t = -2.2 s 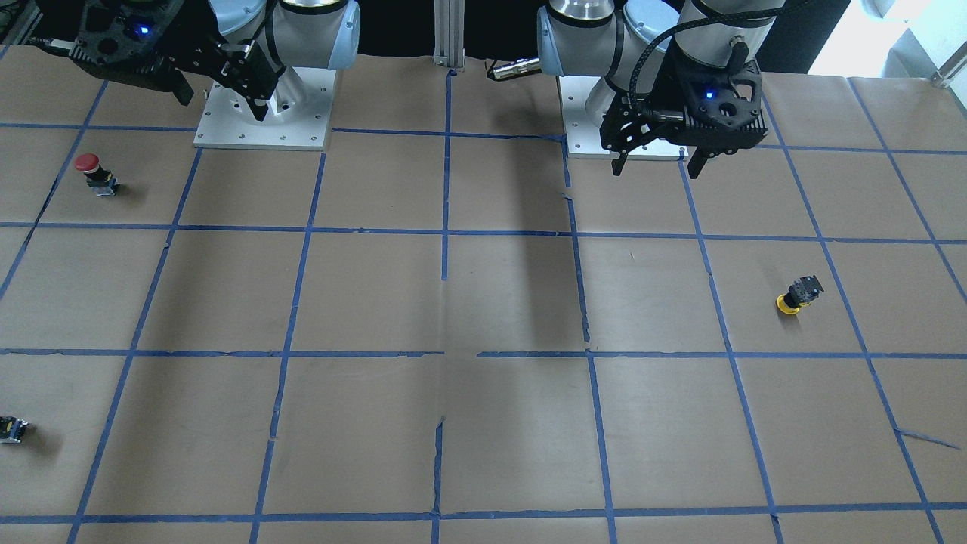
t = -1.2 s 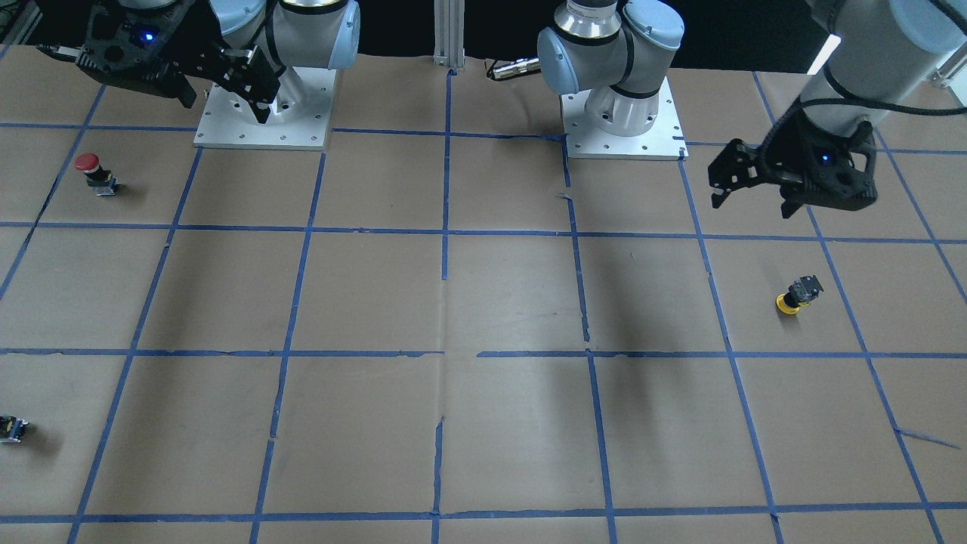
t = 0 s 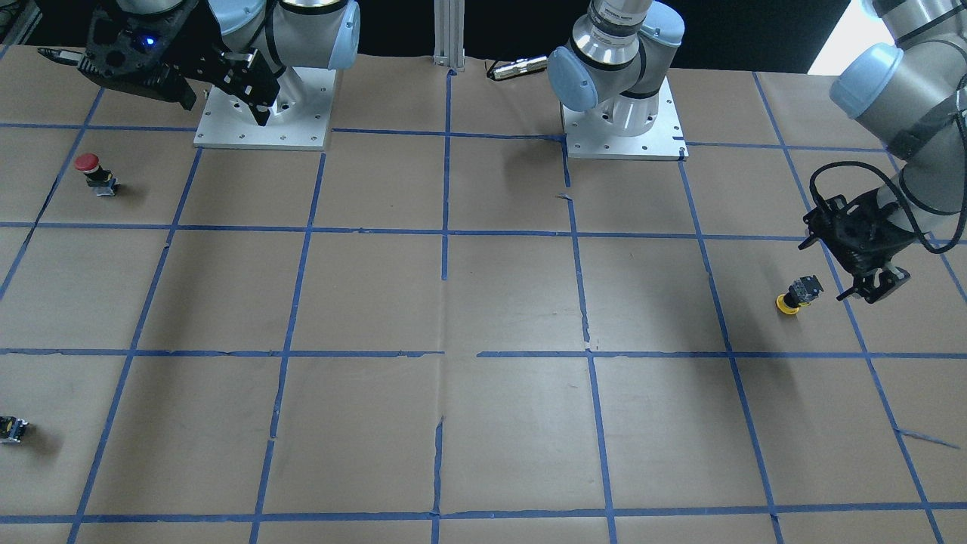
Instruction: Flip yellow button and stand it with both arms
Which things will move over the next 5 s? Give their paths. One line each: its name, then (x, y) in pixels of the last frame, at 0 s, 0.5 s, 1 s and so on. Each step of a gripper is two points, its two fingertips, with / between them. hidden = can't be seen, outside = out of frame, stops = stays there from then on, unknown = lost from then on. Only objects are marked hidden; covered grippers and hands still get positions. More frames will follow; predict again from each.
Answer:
yellow push button: (799, 295) (799, 295) (799, 295) (799, 295) (799, 295) (800, 294) (801, 292) (726, 255) (643, 215) (556, 169) (501, 130)
robot's left gripper: (838, 296)/(802, 250) (835, 315)/(814, 269) (817, 307)/(804, 262) (813, 305)/(800, 260) (814, 303)/(797, 257) (813, 302)/(798, 266) (811, 296)/(802, 276) (789, 278)/(778, 257) (688, 233)/(678, 210) (570, 171)/(562, 143) (491, 114)/(488, 81)
robot's right gripper: (262, 120)/(197, 105) (261, 122)/(195, 107) (246, 123)/(181, 106) (249, 126)/(186, 108) (261, 112)/(199, 96) (265, 93)/(202, 79) (269, 90)/(208, 76) (272, 94)/(211, 80) (294, 98)/(241, 82) (342, 117)/(319, 91) (374, 119)/(364, 88)

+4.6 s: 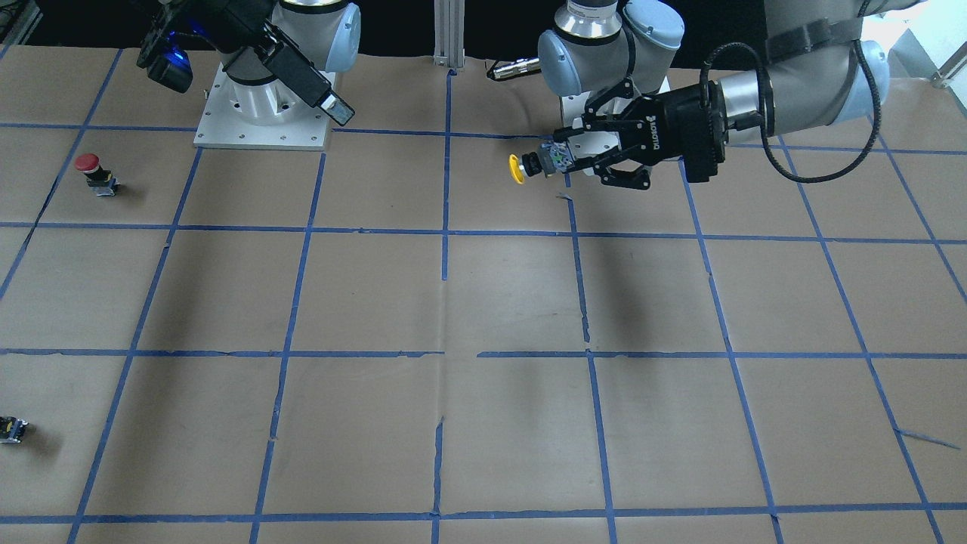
yellow push button: (541, 160) (494, 124) (450, 91) (449, 90) (449, 89) (449, 89) (448, 87) (426, 96) (365, 126) (304, 156) (218, 153)
robot's left gripper: (554, 161)/(547, 132) (483, 107)/(480, 74) (469, 95)/(467, 61) (466, 94)/(464, 59) (466, 95)/(464, 60) (466, 95)/(464, 60) (466, 95)/(464, 59) (475, 109)/(472, 39) (499, 108)/(485, 31) (555, 154)/(520, 97) (604, 201)/(552, 165)
robot's right gripper: (347, 120)/(328, 92) (378, 117)/(369, 85) (390, 104)/(386, 69) (398, 107)/(396, 69) (411, 110)/(406, 72) (418, 106)/(414, 75) (422, 101)/(419, 84) (422, 100)/(419, 83) (390, 125)/(386, 110) (297, 164)/(283, 155) (226, 153)/(198, 154)

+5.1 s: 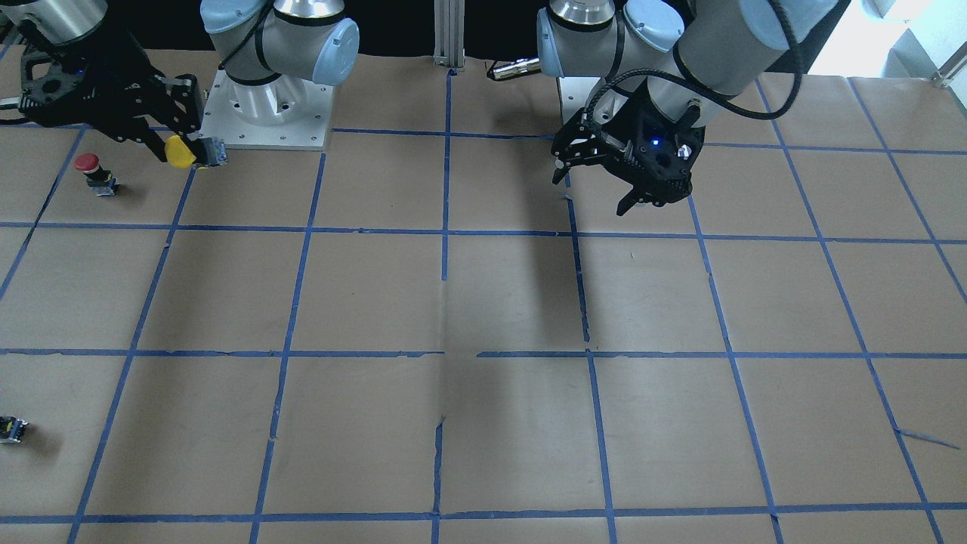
yellow push button: (195, 151) (107, 170) (60, 192) (40, 217) (40, 233) (51, 245) (61, 257) (62, 262) stops
robot's left gripper: (615, 208)/(558, 179) (651, 198)/(583, 188) (667, 199)/(601, 190) (668, 198)/(602, 191) (670, 194)/(603, 187) (672, 193)/(605, 187) (684, 186)/(615, 182) stops
robot's right gripper: (204, 151)/(175, 155) (108, 162)/(78, 172) (63, 185)/(33, 198) (48, 202)/(21, 218) (45, 228)/(20, 244) (59, 239)/(38, 255) (65, 241)/(44, 257) (67, 247)/(46, 263) (69, 247)/(36, 272) (60, 224)/(7, 259) (59, 180)/outside

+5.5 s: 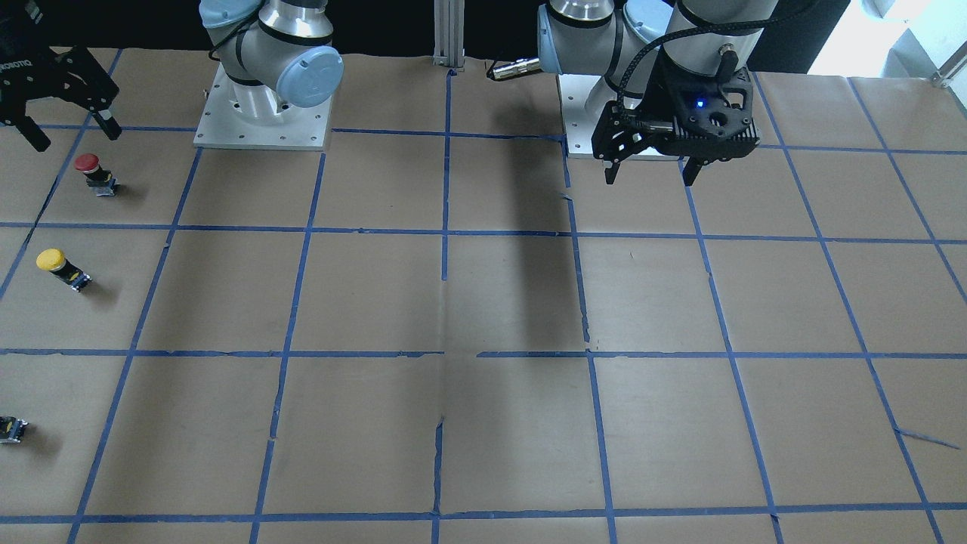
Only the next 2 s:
robot's right gripper: (117, 139)/(52, 149) (113, 132)/(48, 138) (72, 140)/(1, 144) (164, 146)/(94, 139) (280, 152)/(212, 141)

